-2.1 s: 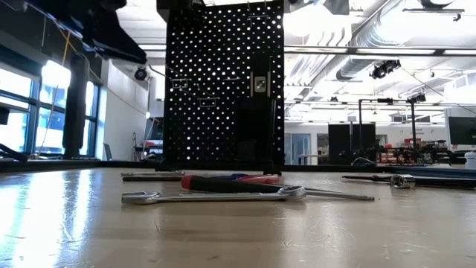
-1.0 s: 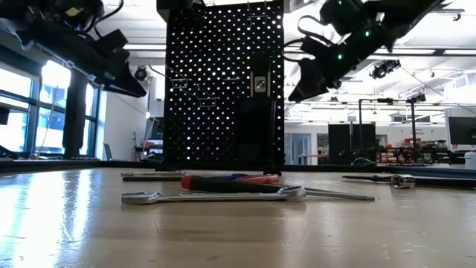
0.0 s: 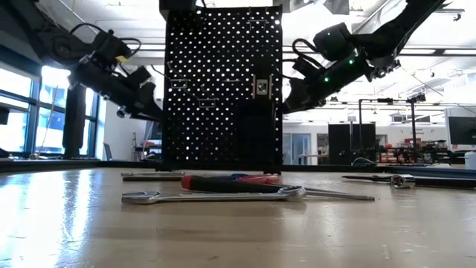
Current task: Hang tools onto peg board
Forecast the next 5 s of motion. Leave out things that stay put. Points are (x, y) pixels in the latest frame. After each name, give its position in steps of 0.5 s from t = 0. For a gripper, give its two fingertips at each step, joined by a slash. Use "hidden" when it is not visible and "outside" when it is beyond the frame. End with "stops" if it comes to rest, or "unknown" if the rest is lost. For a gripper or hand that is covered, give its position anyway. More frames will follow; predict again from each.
black pegboard: (223, 89) (229, 91) (232, 92) (236, 94) stops
robot's left gripper: (165, 113)/(169, 111) (177, 115)/(181, 113) (188, 118)/(193, 116) (193, 117)/(197, 115) (193, 117)/(198, 116) (183, 110)/(189, 108) (160, 104)/(164, 100) (154, 92)/(152, 84) (181, 93)/(175, 85) (200, 138)/(193, 134) (208, 135)/(202, 131)
robot's right gripper: (278, 111)/(283, 112) (284, 114)/(290, 115) (285, 114)/(291, 115) (288, 114)/(294, 114) (288, 114)/(295, 115) (300, 103)/(305, 104) (324, 88)/(329, 91) (358, 105)/(357, 113) (396, 123)/(394, 132) (400, 168)/(401, 167) (396, 186)/(400, 182)

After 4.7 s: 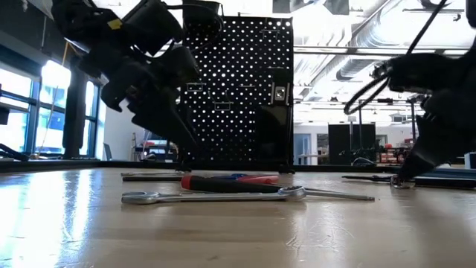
chrome socket: (402, 182) hidden hidden hidden hidden hidden hidden hidden (250, 10) (234, 19) hidden
robot's left gripper: (205, 138)/(198, 135) (209, 134)/(203, 130) (225, 116)/(221, 109) (255, 50)/(253, 32) (256, 22)/(251, 0) (258, 5)/outside outside outside outside (242, 2)/outside outside
robot's right gripper: (398, 178)/(401, 175) (392, 184)/(396, 181) (387, 181)/(389, 178) (335, 86)/(335, 84) (278, 24)/(279, 20) (252, 12)/(253, 9) (247, 8)/(248, 5) (248, 13)/(250, 8) (260, 13)/(262, 5) outside (292, 1)/outside

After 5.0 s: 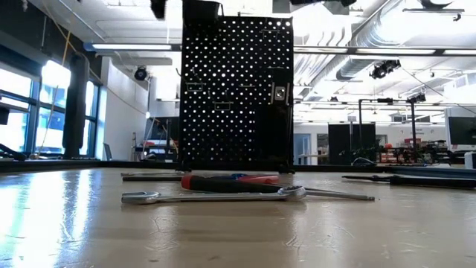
robot's left gripper: outside outside outside outside outside outside outside outside outside (295, 23)/(282, 13) (299, 21)/(288, 12)
robot's right gripper: (292, 1)/outside (293, 12)/(297, 5) (298, 23)/(302, 18) (301, 24)/(305, 18) (312, 20)/(315, 13) (366, 28)/(358, 31) outside/(463, 45) outside outside outside outside

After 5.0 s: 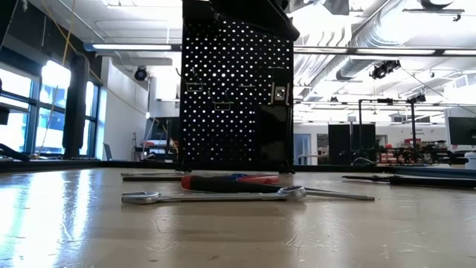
robot's left gripper: (299, 21)/(288, 12) (298, 23)/(286, 13) (298, 26)/(287, 16) (310, 5)/outside outside outside outside outside outside outside outside

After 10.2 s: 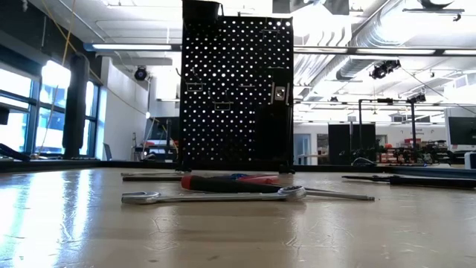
robot's left gripper: outside outside outside outside outside outside outside outside outside outside (215, 15)/(204, 8)

